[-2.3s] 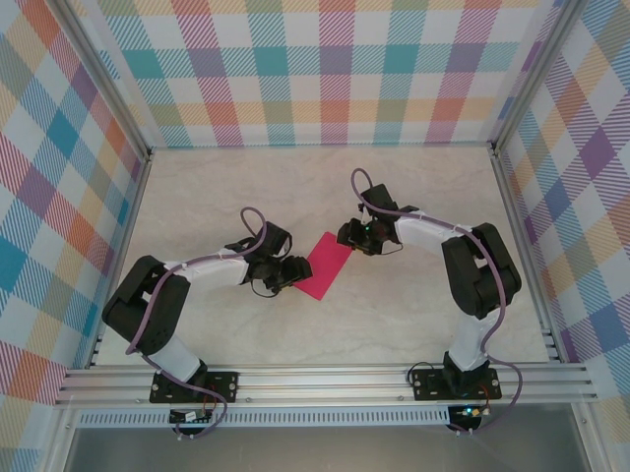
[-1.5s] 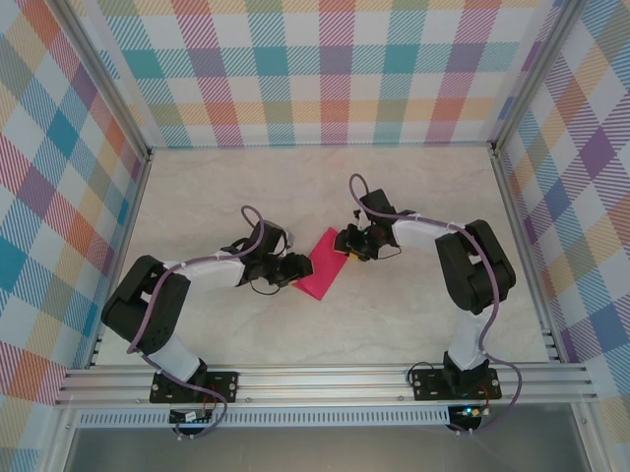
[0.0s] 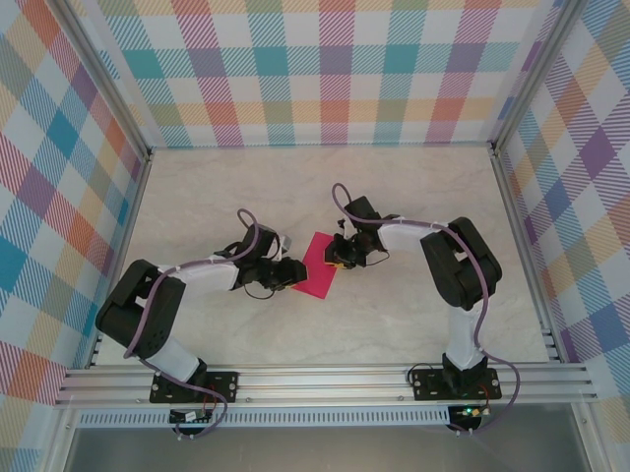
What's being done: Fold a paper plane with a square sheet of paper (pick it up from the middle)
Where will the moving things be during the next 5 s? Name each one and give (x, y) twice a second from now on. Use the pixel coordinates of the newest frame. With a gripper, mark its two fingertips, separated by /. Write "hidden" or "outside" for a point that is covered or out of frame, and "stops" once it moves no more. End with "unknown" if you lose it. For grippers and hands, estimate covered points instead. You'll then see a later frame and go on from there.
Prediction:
robot's left gripper: (300, 280)/(307, 277) (312, 273)/(323, 268) (315, 271)/(322, 267) (315, 270)/(317, 269) (315, 270)/(317, 269) (317, 270)/(321, 268) (321, 270)/(326, 267) (322, 272)/(327, 269) (322, 272)/(327, 270) (321, 275)/(326, 272) (321, 276)/(324, 274)

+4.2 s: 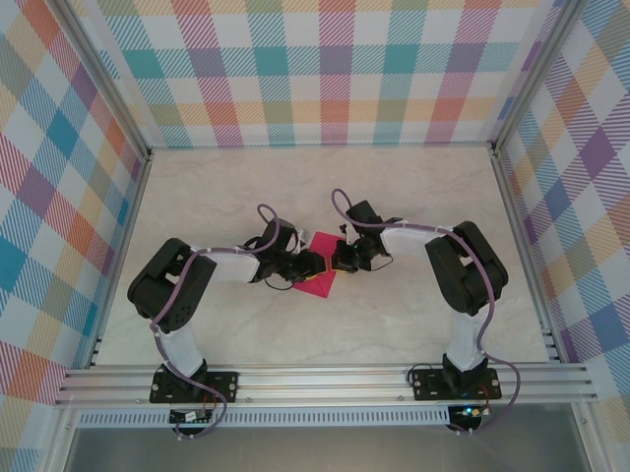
robot's right gripper: (334, 268)/(334, 268) (334, 268)/(334, 268) (336, 261)/(340, 262) (332, 270)/(333, 271) (333, 273)/(333, 273) (333, 273)/(334, 273) (333, 273)/(333, 273) (321, 273)/(322, 273) (324, 289)/(324, 289) stops

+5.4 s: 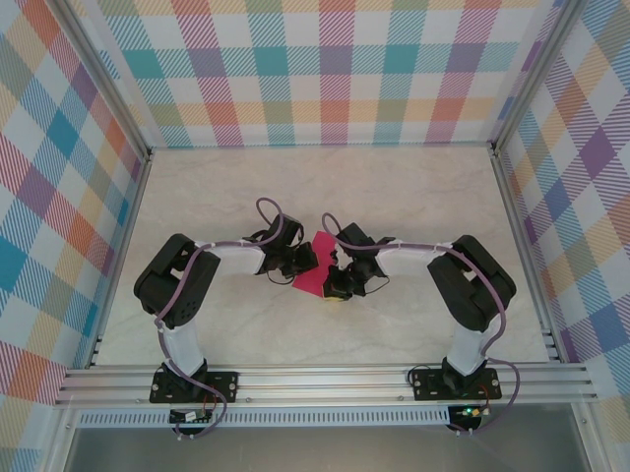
robot's left gripper: (315, 266)/(316, 265) (315, 266)/(316, 265) (315, 266)/(316, 265) (315, 266)/(316, 266) (315, 266)/(316, 265) (315, 266)/(316, 265) (312, 264)/(314, 263) (300, 248)/(302, 247) (286, 249)/(295, 245) (290, 265)/(301, 258) (303, 273)/(313, 268)
robot's right gripper: (325, 298)/(325, 298) (321, 287)/(321, 287) (321, 292)/(321, 292) (322, 299)/(323, 299) (325, 297)/(326, 297) (323, 294)/(323, 294) (324, 295)/(324, 295) (324, 295)/(324, 295) (317, 281)/(324, 283) (322, 264)/(329, 265) (330, 271)/(335, 271)

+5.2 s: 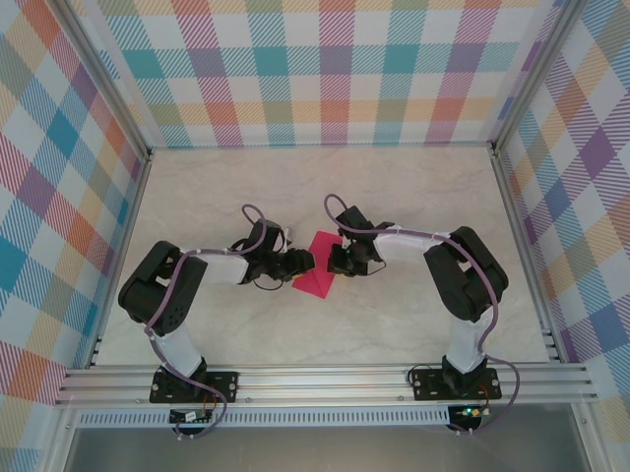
red paper sheet: (320, 265) (320, 265) (320, 265) (317, 259) (291, 251) (250, 244) (269, 255) (282, 256) (289, 255) stops
robot's left gripper: (307, 271)/(316, 266) (311, 268)/(318, 265) (312, 267)/(320, 264) (315, 266)/(315, 266) (287, 240)/(287, 240) (264, 242)/(264, 242) (288, 262)/(290, 262) (295, 266)/(304, 270) (299, 245)/(318, 247) (257, 265)/(275, 258) (250, 265)/(275, 252)
robot's right gripper: (331, 271)/(335, 272) (331, 271)/(335, 272) (331, 271)/(335, 272) (335, 263)/(344, 266) (356, 246)/(381, 253) (370, 253)/(401, 262) (381, 257)/(411, 270) (383, 259)/(411, 274) (352, 257)/(376, 268) (300, 269)/(319, 276) (300, 271)/(302, 272)

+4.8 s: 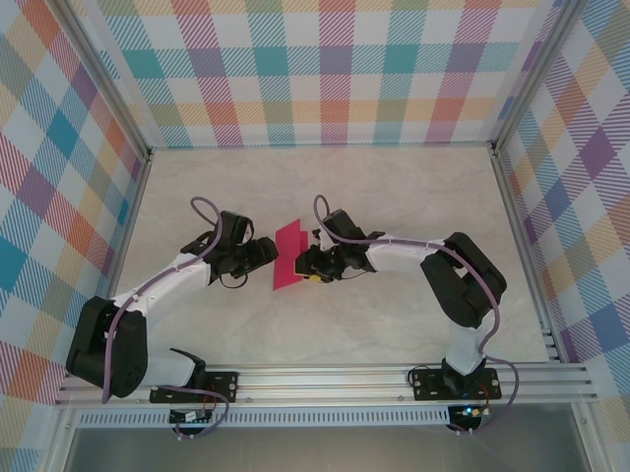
red paper sheet: (290, 255) (300, 257) (300, 258) (299, 259) (298, 259) (296, 258) (294, 257) (296, 259) (303, 246) (313, 248) (320, 262)
robot's left gripper: (252, 263)/(272, 253) (264, 260)/(288, 246) (282, 254)/(295, 246) (287, 259)/(295, 254) (289, 264)/(296, 260) (289, 266)/(295, 262) (289, 267)/(295, 263) (289, 267)/(295, 264) (285, 258)/(295, 253) (285, 253)/(297, 247) (302, 265)/(309, 263)
robot's right gripper: (296, 272)/(305, 276) (315, 273)/(316, 273) (315, 269)/(316, 269) (310, 273)/(319, 276) (315, 278)/(319, 281) (309, 271)/(313, 274) (303, 271)/(313, 278) (307, 271)/(311, 274) (313, 267)/(313, 267) (322, 257)/(322, 257) (333, 282)/(333, 282)

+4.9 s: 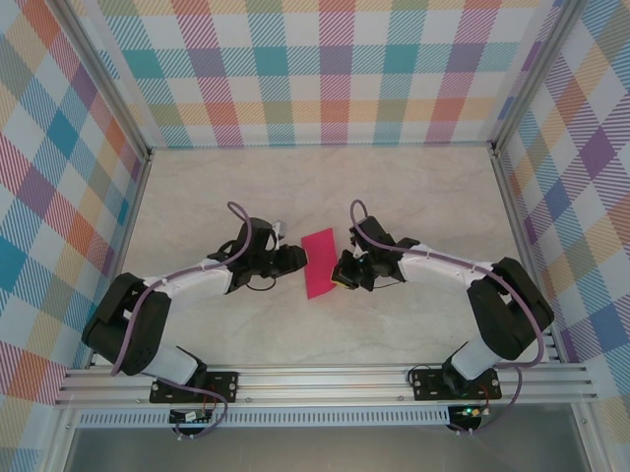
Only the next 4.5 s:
robot's left gripper: (300, 263)/(307, 260) (306, 278)/(309, 277) (307, 278)/(310, 278) (301, 274)/(306, 272) (297, 276)/(305, 276) (300, 265)/(304, 264) (300, 253)/(303, 252) stops
robot's right gripper: (333, 281)/(333, 281) (328, 277)/(328, 277) (320, 271)/(320, 271) (319, 271)/(319, 271) (316, 268)/(316, 268) (316, 269)/(316, 269) (317, 268)/(317, 268) (313, 264)/(313, 264) stops

